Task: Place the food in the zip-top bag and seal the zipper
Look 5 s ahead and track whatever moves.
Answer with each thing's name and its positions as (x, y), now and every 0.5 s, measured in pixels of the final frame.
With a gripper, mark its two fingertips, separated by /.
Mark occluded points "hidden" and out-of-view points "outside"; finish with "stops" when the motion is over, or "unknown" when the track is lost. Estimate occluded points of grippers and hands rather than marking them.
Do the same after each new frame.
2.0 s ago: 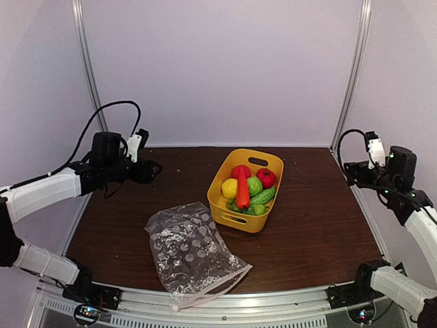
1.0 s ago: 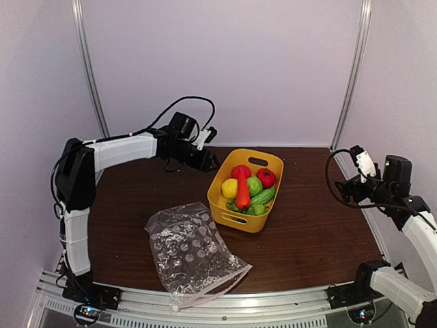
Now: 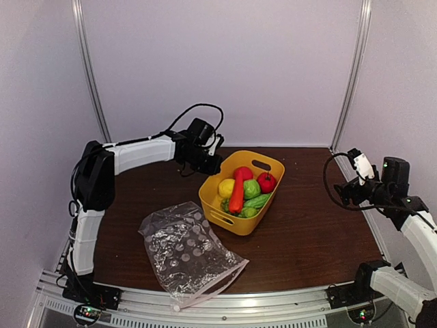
yellow plastic basket: (242, 192) (214, 177) (205, 178) (195, 178) (188, 179) stops
clear dotted zip-top bag: (188, 252) (183, 253) (181, 255) (179, 257) (178, 259) (178, 259) (175, 258) (167, 255) (175, 237) (262, 129) (281, 140)
toy carrot with green leaves: (236, 196) (211, 181) (202, 181) (193, 182) (186, 183) stops
bunch of green grapes: (228, 206) (204, 191) (196, 192) (187, 193) (180, 194) stops
round green toy cabbage: (251, 189) (222, 173) (213, 174) (204, 174) (197, 175) stops
green toy pear: (249, 213) (226, 194) (217, 195) (208, 195) (201, 195) stops
yellow toy fruit: (227, 189) (200, 176) (191, 177) (183, 178) (175, 179) stops
red toy tomato: (266, 182) (234, 166) (226, 165) (217, 165) (210, 165) (210, 165) (210, 165) (210, 165) (210, 165) (210, 165) hidden
pinkish-red toy fruit: (243, 175) (214, 161) (204, 162) (194, 163) (186, 163) (186, 163) (186, 163) (186, 163) (186, 163) (186, 163) hidden
green toy cucumber: (257, 201) (230, 183) (221, 183) (212, 184) (205, 184) stops
robot's left gripper: (218, 171)/(219, 171) (191, 162)/(191, 162) (165, 164)/(167, 164) (157, 140)/(171, 143) (150, 165)/(162, 171) (151, 165)/(164, 170) (151, 163)/(164, 167) (148, 159)/(161, 164) (139, 153)/(153, 158) (153, 132)/(167, 137) (180, 147)/(192, 150)
robot's right gripper: (335, 185)/(357, 172) (335, 185)/(357, 172) (334, 187)/(356, 173) (317, 197)/(331, 178) (257, 232)/(253, 210) (232, 271)/(222, 253) (216, 276)/(210, 264) (208, 277)/(201, 265) (194, 235)/(194, 234) (309, 107)/(309, 107) (288, 169)/(288, 168)

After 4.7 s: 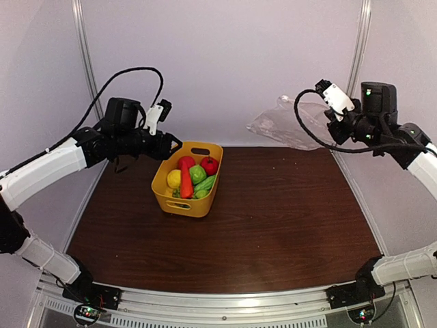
clear dotted zip-top bag: (292, 125) (270, 154) (254, 165) (259, 162) (269, 163) (292, 160) (307, 154) (304, 168) (304, 168) (301, 163) (296, 158)
toy carrot with green leaves: (186, 183) (186, 183) (186, 183) (186, 183) (186, 183) (186, 183) (186, 183) (186, 183) (186, 180) (202, 172) (243, 185)
robot's left gripper: (169, 141)/(182, 145) (195, 155)/(207, 157) (225, 171)/(240, 169) (235, 163)/(244, 159) (243, 158)/(254, 156) (209, 164)/(227, 168) (175, 175)/(192, 177) (179, 187)/(192, 188) (181, 183)/(191, 184) (185, 153)/(195, 154) (239, 174)/(246, 177)
robot's right gripper: (326, 114)/(326, 114) (275, 181)/(276, 181) (256, 163)/(257, 163) (264, 155)/(264, 155) (277, 159)/(277, 159) (307, 161)/(307, 161) (319, 161)/(319, 161) (313, 166)/(314, 166) (313, 167)/(313, 167) (314, 159)/(314, 159) (304, 156)/(304, 156)

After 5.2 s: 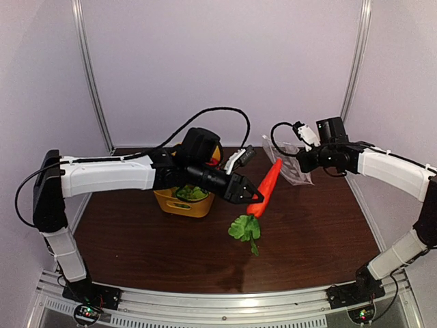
clear dotted zip-top bag: (289, 161) (290, 164) (291, 166) (289, 167) (282, 166) (287, 168) (289, 158) (283, 177) (282, 184) stops
toy carrot with green leaves: (257, 205) (267, 191) (277, 177) (284, 166) (283, 172) (292, 179) (300, 170) (295, 190) (293, 199) stops
robot's left gripper: (257, 198)/(262, 199) (273, 202)/(278, 198) (276, 182)/(280, 174) (276, 163)/(280, 156) (269, 163)/(276, 158) (273, 158)/(290, 146) (226, 130)/(248, 129) (187, 167)/(208, 176) (173, 175)/(191, 182) (172, 185)/(186, 188) (172, 195)/(185, 197)
robot's right gripper: (297, 157)/(298, 157) (291, 159)/(291, 159) (293, 157)/(293, 157) (292, 167)/(292, 166) (285, 163)/(285, 163) (298, 158)/(298, 158) (308, 130)/(308, 130) (289, 179)/(290, 178) (289, 185)/(289, 184) stops

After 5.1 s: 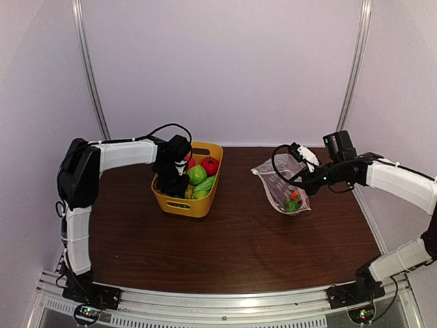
clear dotted zip-top bag: (283, 184) (285, 179) (287, 174) (285, 170) (279, 166) (276, 167) (282, 169) (287, 161) (294, 159) (305, 168) (303, 169)
toy carrot with green leaves: (294, 198) (294, 193) (294, 188) (293, 185) (286, 184) (282, 188) (284, 188) (288, 180) (296, 175) (312, 182) (310, 184)
bunch of green grapes: (180, 196) (189, 177) (201, 156) (235, 129) (261, 130) (267, 141) (269, 153) (274, 164) (283, 173) (302, 173) (299, 176)
robot's left gripper: (175, 195)/(183, 197) (179, 186)/(180, 186) (197, 145)/(198, 146) (232, 120)/(233, 120) (257, 117)/(258, 117) (263, 137)/(264, 137) (268, 149)/(269, 149) (273, 147)/(285, 150) (258, 134)/(273, 142) (205, 152)/(221, 154) (191, 165)/(210, 168)
robot's right gripper: (291, 182)/(291, 182) (292, 180)/(292, 180) (296, 164)/(296, 163) (292, 160)/(292, 160) (286, 155)/(286, 155) (282, 148)/(283, 148) (283, 147)/(283, 147) (291, 142)/(291, 142) (321, 116)/(322, 116) (303, 156)/(303, 156) (301, 158)/(301, 158)

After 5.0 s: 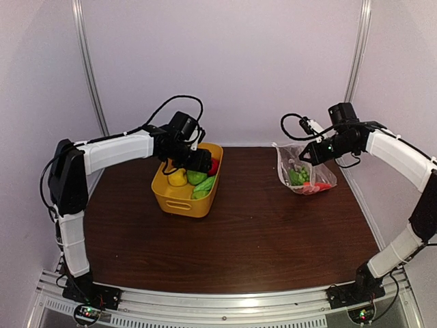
clear dotted zip-top bag: (303, 169) (302, 170) (301, 171) (301, 171) (301, 170) (300, 169) (297, 169) (294, 172) (288, 175) stops
toy carrot with green leaves: (310, 184) (309, 185) (308, 186) (307, 187) (307, 187) (304, 187) (300, 189) (297, 192) (290, 196) stops
bunch of green grapes: (299, 176) (297, 177) (297, 177) (298, 177) (298, 176) (297, 176) (293, 177) (290, 182) (282, 189) (278, 192) (278, 192)
round green toy cabbage: (197, 175) (197, 175) (197, 174) (197, 170) (198, 162) (218, 150) (254, 156) (278, 164) (285, 169) (284, 175) (287, 182)
robot's left gripper: (192, 165)/(211, 168) (191, 167)/(209, 170) (188, 171)/(206, 175) (190, 171)/(206, 174) (187, 157)/(204, 159) (206, 140)/(222, 142) (241, 150)/(254, 155) (269, 165)/(280, 168) (274, 161)/(287, 163) (272, 172)/(286, 174) (271, 171)/(291, 174)
robot's right gripper: (301, 158)/(301, 158) (300, 159)/(300, 159) (299, 158)/(299, 158) (299, 159)/(299, 159) (300, 157)/(300, 157) (301, 150)/(301, 150) (301, 151)/(301, 151) (295, 155)/(295, 155) stops

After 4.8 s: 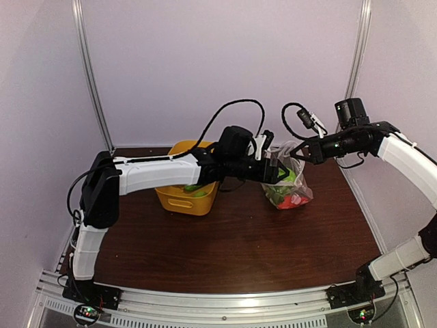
clear dotted zip-top bag: (287, 178) (288, 176) (293, 164) (307, 162) (302, 180) (301, 182) (301, 182) (301, 181) (296, 179) stops
toy carrot with green leaves: (289, 198) (290, 198) (295, 189) (315, 179) (309, 193) (308, 195) (308, 195) (308, 195) (300, 200) (296, 204) (296, 204)
bunch of green grapes: (278, 193) (278, 192) (280, 182) (303, 170) (298, 183) (298, 183) (298, 183) (298, 183) (290, 191) (285, 196) (285, 197)
round green toy cabbage: (283, 178) (292, 186) (295, 181) (314, 167) (319, 179) (317, 182) (317, 182) (317, 181) (307, 190) (302, 195) (302, 195)
green toy pear: (201, 195) (201, 195) (201, 195) (201, 195) (201, 195) (201, 195) hidden (190, 163) (238, 156) (279, 161) (292, 165)
robot's left gripper: (271, 171)/(288, 174) (272, 162)/(292, 165) (255, 141)/(277, 147) (204, 156)/(227, 163) (183, 169)/(202, 174) (187, 185)/(204, 191) (193, 197)/(207, 201) (182, 180)/(197, 186) (229, 142)/(243, 148) (273, 166)/(285, 169) (282, 164)/(295, 163)
robot's right gripper: (291, 155)/(291, 155) (298, 153)/(298, 153) (312, 126)/(312, 126) (309, 143)/(309, 143) (300, 167)/(301, 167) (303, 167)/(303, 167) (303, 167)/(303, 167) (303, 168)/(303, 168) (303, 147)/(303, 147) (296, 151)/(297, 151) (300, 150)/(300, 150)

